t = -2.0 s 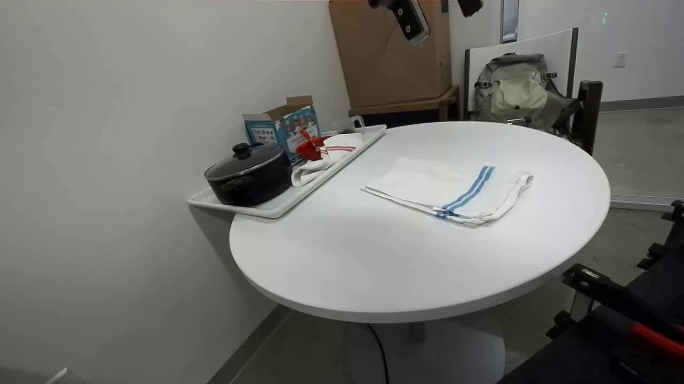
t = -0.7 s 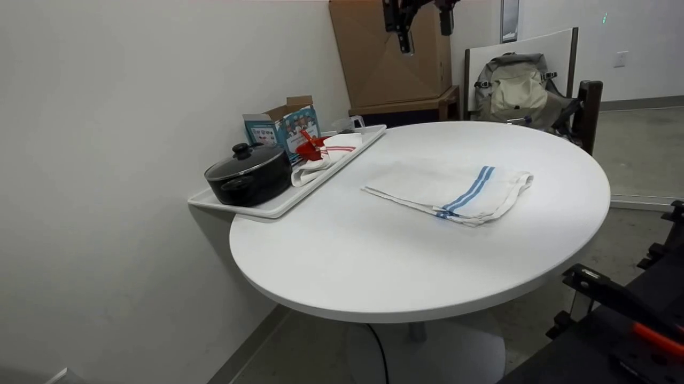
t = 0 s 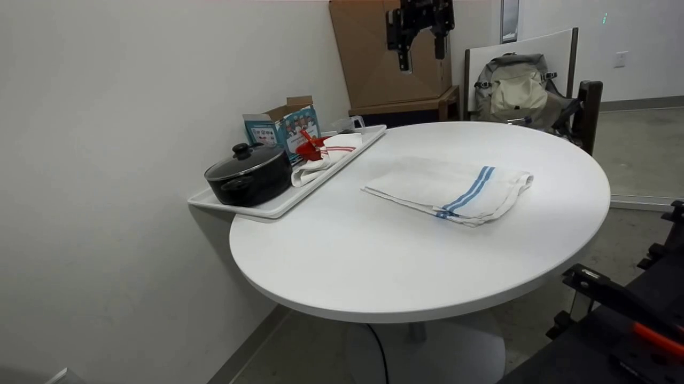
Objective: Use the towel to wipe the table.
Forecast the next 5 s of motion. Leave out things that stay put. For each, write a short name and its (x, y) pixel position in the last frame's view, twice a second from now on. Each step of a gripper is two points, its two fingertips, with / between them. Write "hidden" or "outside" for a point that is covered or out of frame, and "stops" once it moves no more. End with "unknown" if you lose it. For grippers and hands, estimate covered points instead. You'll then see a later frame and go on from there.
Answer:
white towel with blue stripes: (449, 190) (449, 190) (449, 190) (449, 190) (449, 190) (449, 190) (448, 190) (443, 192) (422, 203) (394, 227) (392, 232)
gripper: (440, 58)/(410, 73) (451, 93)/(422, 112) (449, 122)/(422, 141) (445, 138)/(419, 156) (439, 158)/(413, 174) (438, 170)/(411, 186) (433, 181)/(417, 192) (421, 185)/(419, 186) (400, 198)/(399, 198) (369, 232)/(368, 233) (370, 235)/(369, 236)

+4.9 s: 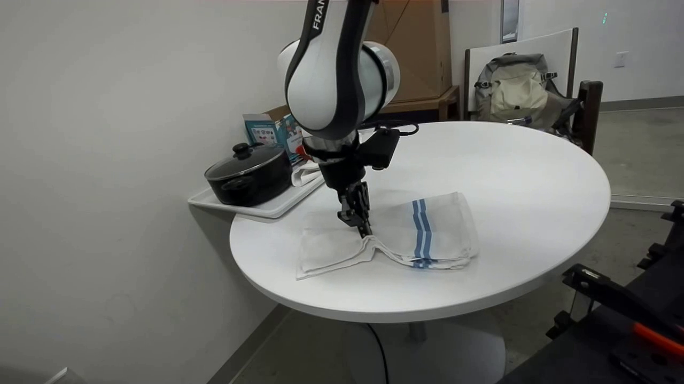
white towel with blue stripes: (391, 235) (397, 217) (402, 200) (411, 181) (463, 151) (484, 141) (466, 154) (449, 166) (428, 185) (405, 210) (382, 235)
gripper: (368, 236)/(367, 237) (382, 218)/(381, 219) (376, 194)/(375, 195) (393, 181)/(392, 183) (441, 143)/(440, 144) (497, 113)/(496, 114) (484, 145)/(483, 146) (445, 164)/(444, 165) (398, 183)/(397, 184) (378, 209)/(377, 210) (363, 234)/(363, 235)

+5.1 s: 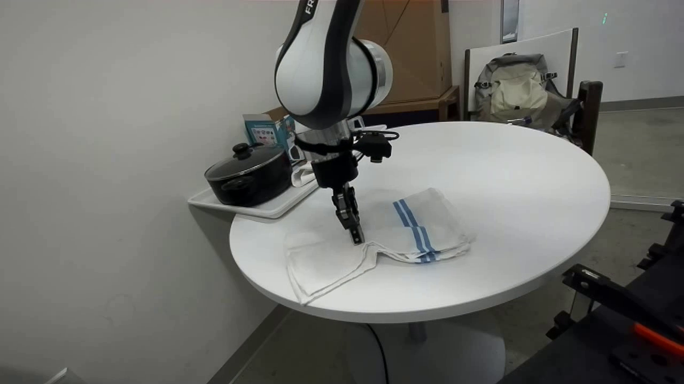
white towel with blue stripes: (376, 242) (359, 271) (400, 246) (491, 189) (556, 163) (551, 156) (517, 180) (482, 207) (456, 227) (454, 230) (452, 234)
gripper: (359, 242)/(359, 243) (346, 273)/(346, 275) (380, 247)/(380, 248) (465, 188)/(465, 189) (528, 161)/(528, 162) (548, 151)/(547, 151) (515, 160)/(514, 161) (460, 201)/(460, 202) (426, 233)/(426, 235) (406, 254)/(406, 255) (406, 254)/(406, 256)

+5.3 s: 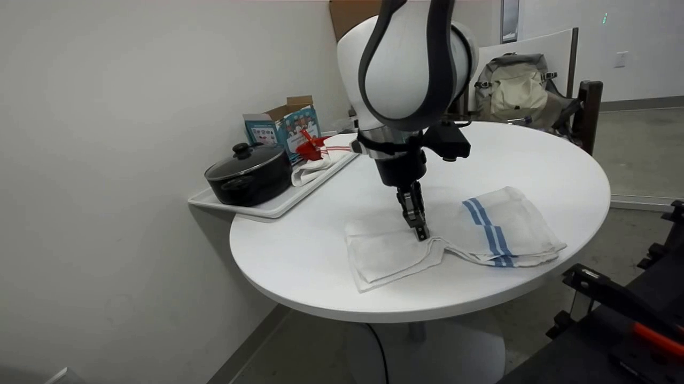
white towel with blue stripes: (451, 236) (496, 213) (542, 191) (538, 198) (502, 236) (475, 254) (456, 240) (432, 228) (416, 215) (430, 194) (478, 168)
gripper: (422, 238)/(423, 239) (475, 206)/(476, 207) (527, 180)/(527, 181) (510, 194)/(511, 195) (467, 238)/(468, 240) (442, 250)/(442, 252) (428, 239)/(428, 241) (411, 229)/(412, 231) (391, 219)/(392, 220) (407, 198)/(407, 199) (456, 168)/(456, 169)

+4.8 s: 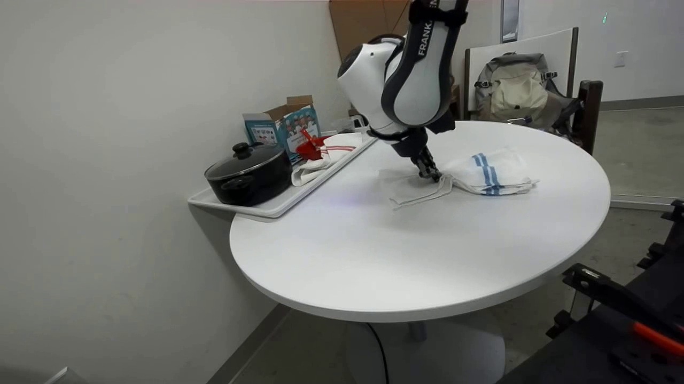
white towel with blue stripes: (457, 177) (508, 155) (541, 147) (533, 155) (508, 190) (477, 237) (455, 261) (463, 213) (475, 175) (480, 168) (481, 167)
gripper: (437, 179)/(437, 180) (485, 155)/(484, 156) (525, 143)/(524, 144) (515, 150)/(514, 151) (480, 181)/(480, 182) (453, 234)/(454, 235) (430, 268)/(431, 269) (437, 207)/(437, 208) (457, 171)/(456, 172) (467, 163)/(459, 171) (476, 122)/(451, 138)

